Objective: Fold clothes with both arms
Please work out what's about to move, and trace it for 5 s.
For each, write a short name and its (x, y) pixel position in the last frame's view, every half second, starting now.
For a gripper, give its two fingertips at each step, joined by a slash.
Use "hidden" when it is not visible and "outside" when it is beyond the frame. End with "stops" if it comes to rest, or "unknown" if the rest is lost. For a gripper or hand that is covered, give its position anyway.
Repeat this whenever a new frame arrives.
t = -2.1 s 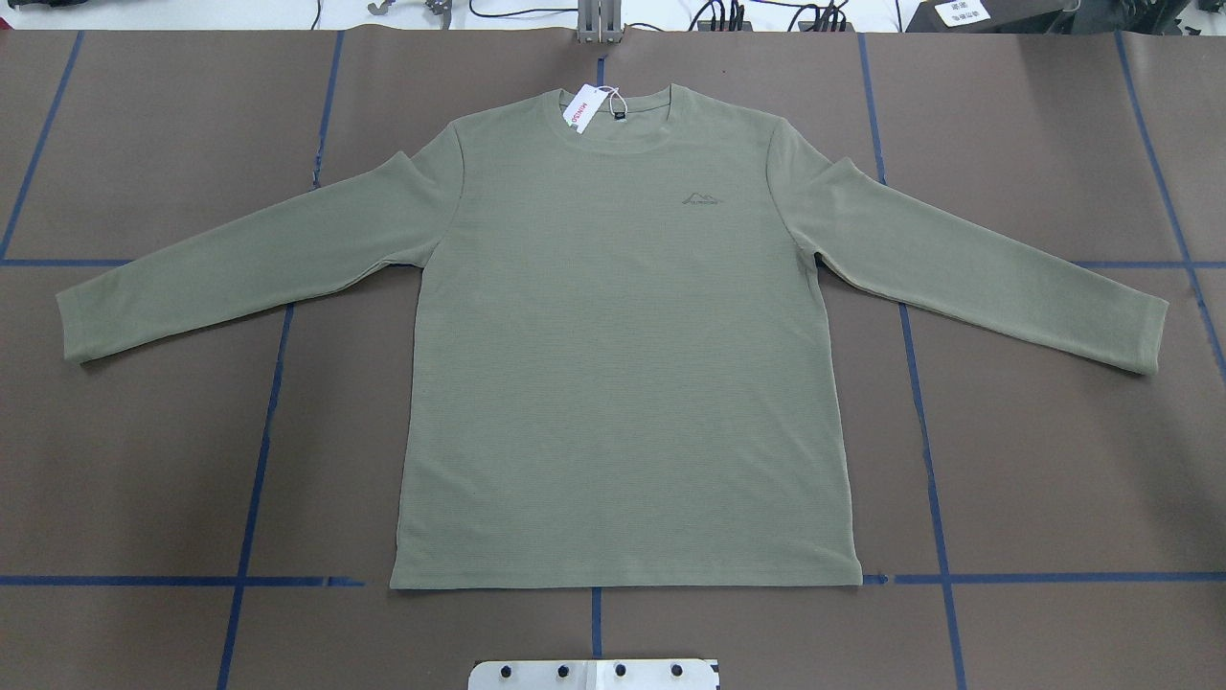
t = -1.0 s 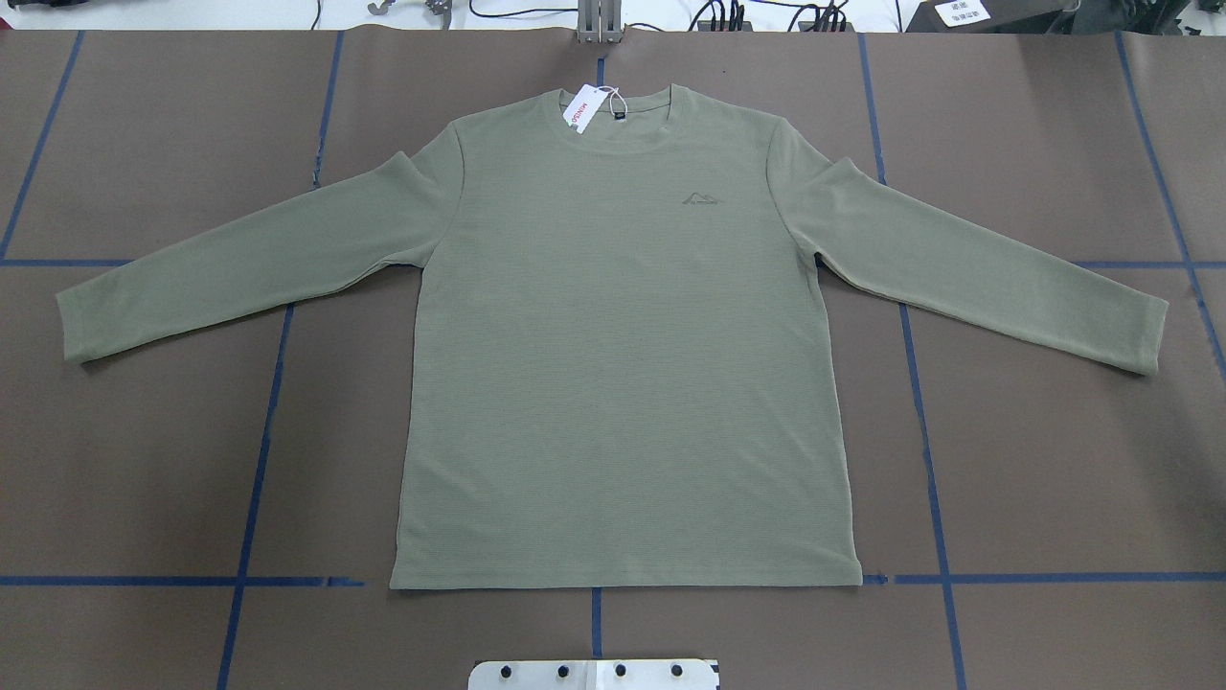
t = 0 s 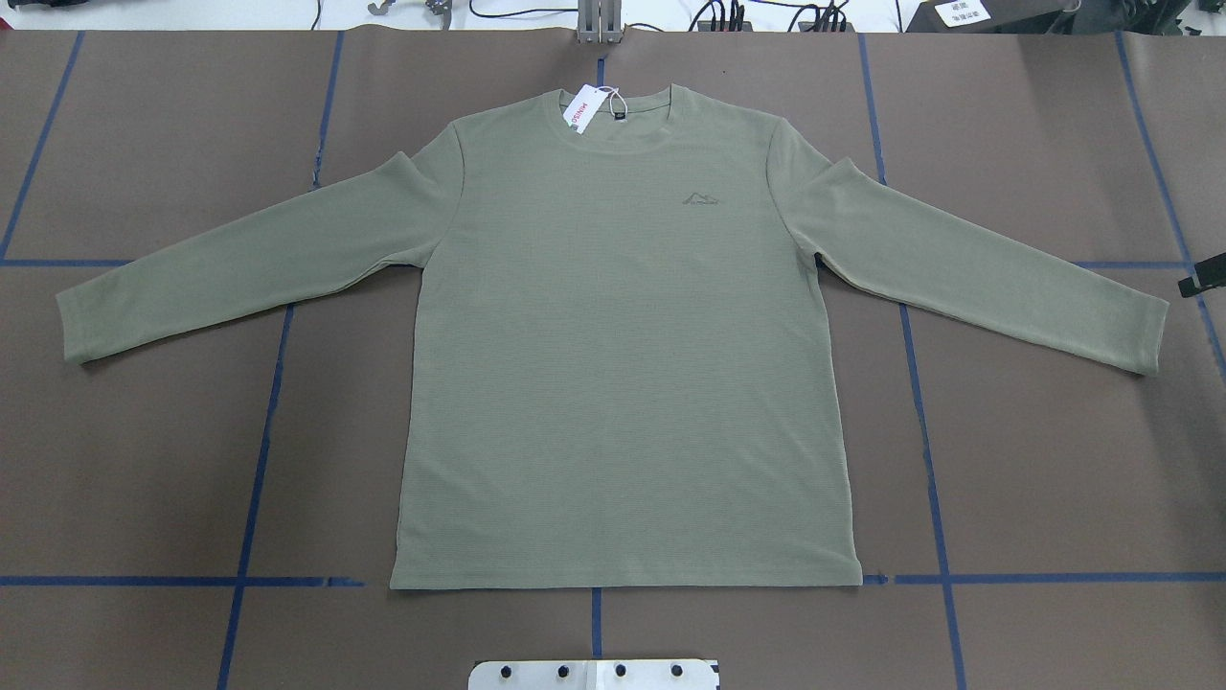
sage green long-sleeve shirt: (617, 333) (617, 333) (617, 333) (617, 333) (617, 333) (613, 332) (603, 332) (581, 332) (572, 335) stops
robot's right gripper: (1187, 292)/outside (1139, 294)/(1199, 299) (1139, 310)/(1194, 315) (1147, 313)/(1179, 317) (1142, 294)/(1144, 294) (1118, 258)/(1119, 258) (981, 211)/(982, 212) (692, 154)/(693, 155) (491, 168)/(492, 168) (422, 188)/(441, 194) (417, 166)/(485, 194)

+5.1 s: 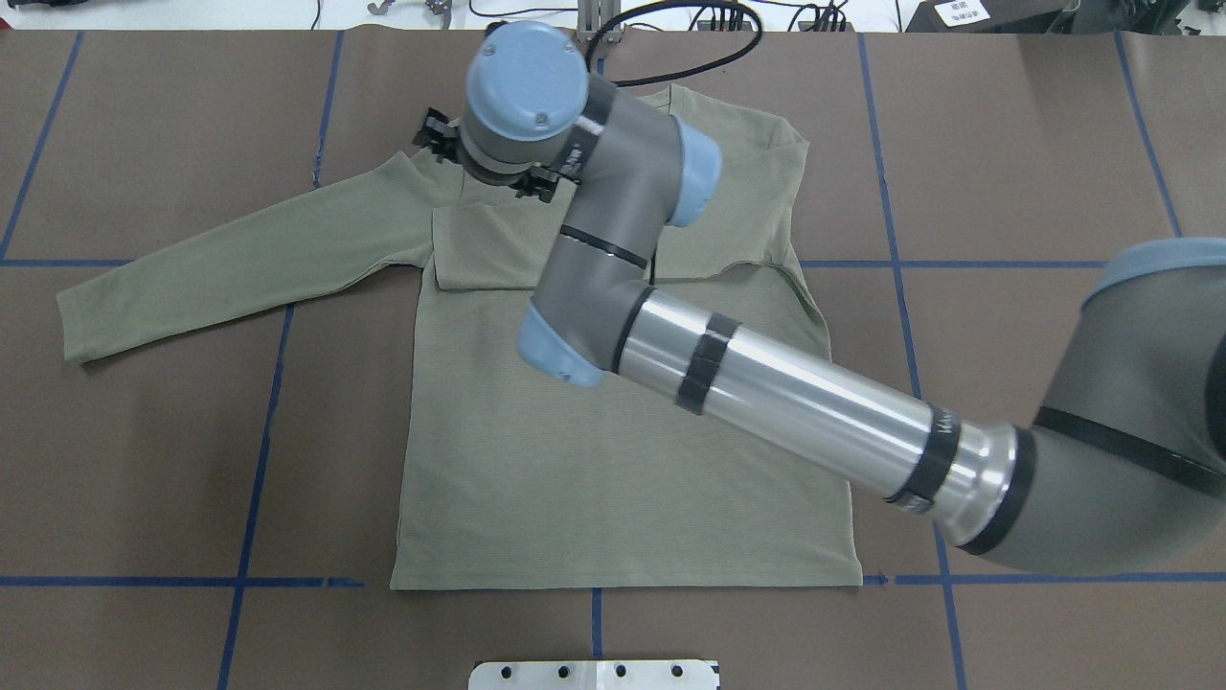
sage green long-sleeve shirt: (569, 337) (569, 337) (569, 337) (569, 337) (569, 337) (569, 337) (573, 337) (585, 338) (614, 344) stops
robot's left gripper: outside outside/(56, 275) (33, 289)/(85, 291) (54, 299)/(97, 300) (53, 300)/(91, 301) (66, 301)/(80, 301) (92, 278)/(93, 278) (255, 224)/(256, 224) (554, 194)/(554, 194) (731, 198)/(731, 198) (772, 207)/(772, 206)
robot's right gripper: (455, 156)/(526, 188) (674, 139)/(739, 178) (821, 154)/(886, 191) (835, 157)/(899, 194) (838, 156)/(902, 193) (838, 156)/(903, 193) (838, 155)/(903, 192) (871, 148)/(936, 185) (930, 150)/(997, 182) (940, 156)/(1008, 187) (942, 157)/(1009, 188)

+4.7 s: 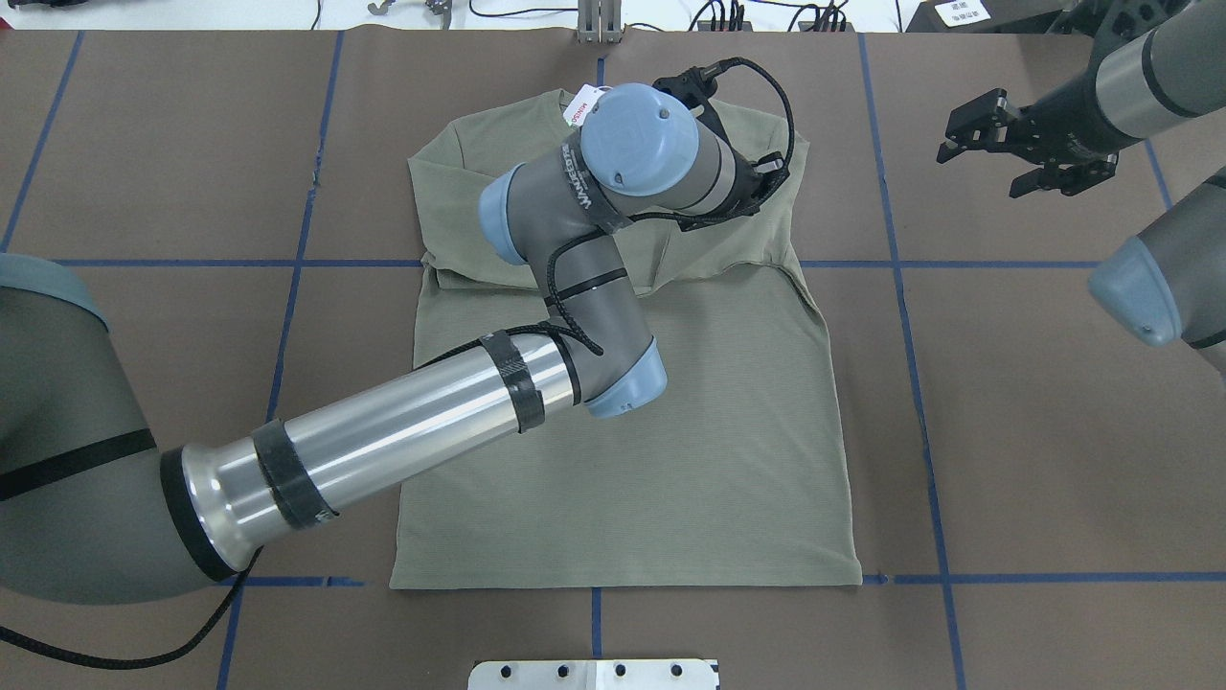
robot's left gripper: (755, 206)/(755, 206) (774, 203)/(776, 202) (758, 212)/(802, 187) (616, 256)/(662, 235) (466, 291)/(510, 279) (427, 300)/(471, 289) (424, 302)/(469, 290) (425, 302)/(470, 291) (425, 305)/(470, 293) (426, 318)/(471, 302) (437, 451)/(483, 431)
robot's right gripper: (942, 157)/(1009, 189) (942, 156)/(1009, 188) (930, 167)/(998, 197) (860, 257)/(928, 285) (800, 437)/(869, 464) (803, 547)/(868, 577) (816, 557)/(872, 584) (819, 554)/(874, 580) (836, 557)/(863, 570) (845, 562)/(847, 563) (839, 562)/(841, 563)

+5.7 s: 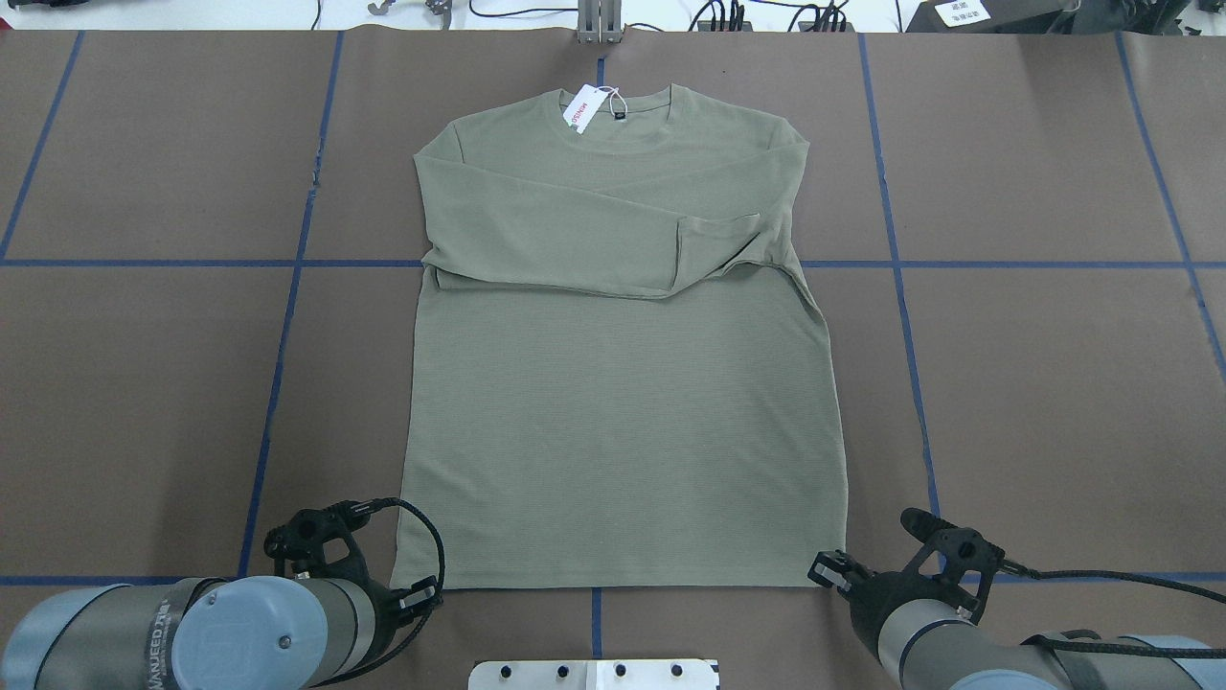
sage green long-sleeve shirt: (621, 345) (621, 345) (621, 345) (621, 345) (621, 345) (621, 345) (619, 365) (616, 391) (615, 393) (614, 364) (608, 302)
robot's left gripper: (378, 621)/(425, 601) (378, 594)/(422, 576) (382, 590)/(422, 573) (386, 591)/(420, 577) (387, 590)/(418, 577) (400, 583)/(407, 580) (410, 582)/(412, 581) (406, 646)/(408, 645) (389, 679)/(391, 678) (408, 501)/(410, 500) (384, 288)/(386, 287)
robot's right gripper: (837, 559)/(839, 560) (837, 552)/(839, 553) (835, 542)/(837, 544) (837, 543)/(840, 544) (838, 543)/(840, 545) (838, 544)/(840, 545) (833, 547)/(836, 549) (825, 602)/(828, 603) (838, 608)/(841, 610) (822, 459)/(825, 460) (815, 275)/(817, 276)

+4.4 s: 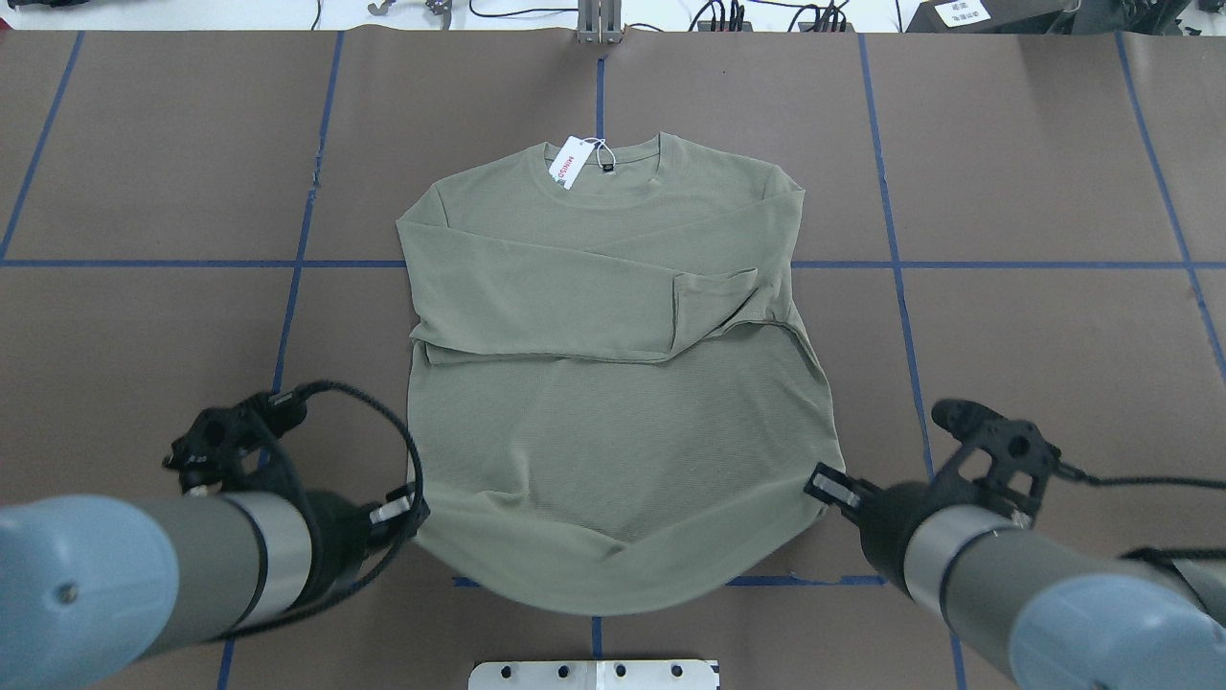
sage green long-sleeve shirt: (615, 374) (610, 306) (602, 278) stops
robot's left gripper: (403, 532)/(405, 531) (389, 306)/(390, 306) (371, 204)/(372, 204) (398, 182)/(399, 182) (407, 181)/(408, 180) (405, 180)/(414, 176) (405, 173)/(427, 163) stops
robot's right gripper: (829, 482)/(831, 484) (813, 293)/(815, 294) (801, 197)/(804, 198) (790, 181)/(792, 181) (804, 171)/(806, 172) (787, 165)/(798, 168) (776, 218)/(818, 233) (797, 314)/(841, 340) (793, 347)/(829, 369) (810, 363)/(813, 365) (817, 383)/(818, 384)

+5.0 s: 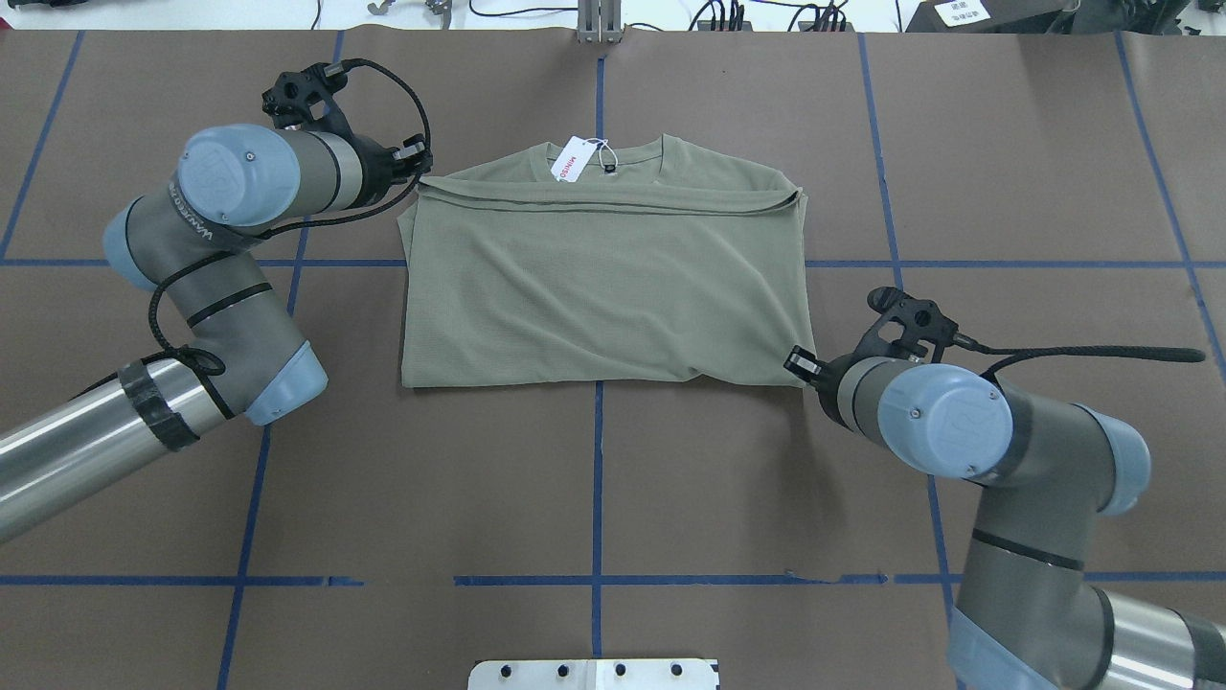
sage green long-sleeve shirt: (603, 268) (648, 338) (695, 402) (717, 451) (724, 468) (724, 468) (724, 468) (724, 469) (724, 469) (695, 449) (644, 412)
robot's left gripper: (406, 178)/(427, 167) (405, 239)/(427, 227) (359, 304)/(397, 282) (396, 413)/(459, 372) (447, 445)/(507, 409) (448, 425)/(498, 396) (453, 434)/(496, 409) (470, 467)/(509, 446) (482, 442)/(494, 436) (463, 363)/(464, 363) (481, 211)/(482, 211)
robot's right gripper: (816, 381)/(817, 382) (842, 511)/(844, 512) (861, 626)/(863, 626) outside outside (842, 625)/(927, 663) (842, 617)/(925, 655) (830, 574)/(909, 614) (826, 556)/(903, 597) (822, 545)/(898, 587) (770, 500)/(839, 544)

